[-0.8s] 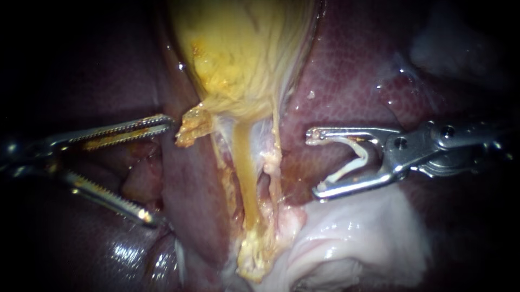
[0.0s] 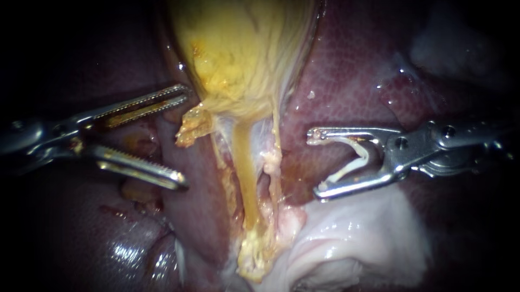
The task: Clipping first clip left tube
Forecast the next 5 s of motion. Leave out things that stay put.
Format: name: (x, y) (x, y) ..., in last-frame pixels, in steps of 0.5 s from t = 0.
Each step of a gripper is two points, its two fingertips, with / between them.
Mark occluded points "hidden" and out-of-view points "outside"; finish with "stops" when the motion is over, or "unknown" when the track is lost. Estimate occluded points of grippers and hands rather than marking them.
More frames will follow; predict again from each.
white surgical clip: (344, 160) (344, 160) (344, 161) (330, 169) (291, 189) (259, 211) (248, 228) (239, 240) (241, 246) (234, 246) (227, 246)
yellow gallbladder with cystic duct: (240, 75) (242, 75) (234, 71) (226, 68) (225, 70) (227, 71) (229, 72) (231, 73) (230, 72) (233, 74) (236, 75)
left gripper: (187, 91)/(186, 182) (209, 113)/(210, 145) (194, 111)/(195, 119) (172, 107)/(173, 114) (169, 112)/(170, 120) (171, 116)/(172, 124) (177, 114)/(178, 122) (187, 109)/(188, 117) (185, 105)/(186, 113) (190, 110)/(191, 118) (195, 114)/(196, 122)
right gripper: (308, 135)/(316, 194) (308, 135)/(316, 194) (308, 136)/(317, 195) (295, 144)/(303, 202) (264, 166)/(267, 219) (240, 191)/(236, 239) (233, 207)/(228, 257) (226, 219)/(222, 268) (228, 227)/(224, 273) (215, 236)/(214, 264) (203, 246)/(204, 255)

